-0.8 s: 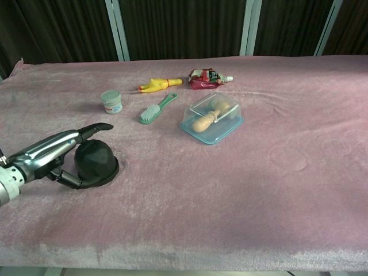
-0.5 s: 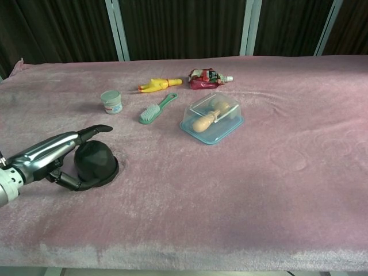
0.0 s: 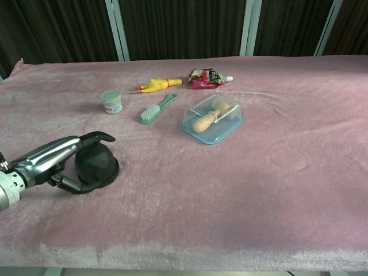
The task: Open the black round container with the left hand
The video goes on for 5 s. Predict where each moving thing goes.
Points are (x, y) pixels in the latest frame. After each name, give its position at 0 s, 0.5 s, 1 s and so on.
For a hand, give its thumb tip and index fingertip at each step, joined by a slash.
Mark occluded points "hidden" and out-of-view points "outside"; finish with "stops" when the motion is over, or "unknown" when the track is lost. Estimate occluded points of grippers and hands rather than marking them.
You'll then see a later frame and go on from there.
black dome-shaped container lid: (96, 164) (97, 164) (92, 147) (61, 113) (79, 123) (68, 119) (59, 115) (80, 135) (87, 163) (89, 168) (89, 168)
black round container base: (99, 171) (99, 172) (95, 154) (64, 119) (90, 132) (76, 128) (65, 122) (87, 144) (91, 171) (92, 176) (93, 177)
five-fingered robot hand: (101, 183)/(116, 140) (103, 183)/(116, 145) (97, 166)/(112, 129) (66, 133)/(84, 96) (84, 136)/(98, 102) (74, 136)/(87, 100) (66, 134)/(79, 97) (86, 153)/(98, 116) (92, 182)/(107, 147) (88, 186)/(108, 138) (89, 182)/(111, 136)

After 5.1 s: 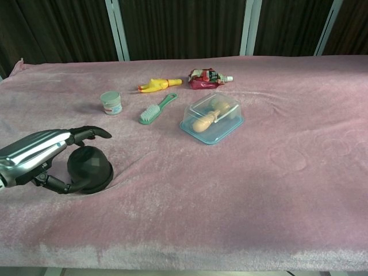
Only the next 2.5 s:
black dome-shaped container lid: (89, 168) (87, 164) (79, 148) (61, 150) (62, 157) (62, 157)
five-fingered robot hand: (90, 181)/(112, 137) (91, 175)/(107, 144) (82, 158)/(97, 128) (66, 162)/(81, 135) (62, 163)/(85, 120) (21, 160)/(45, 110)

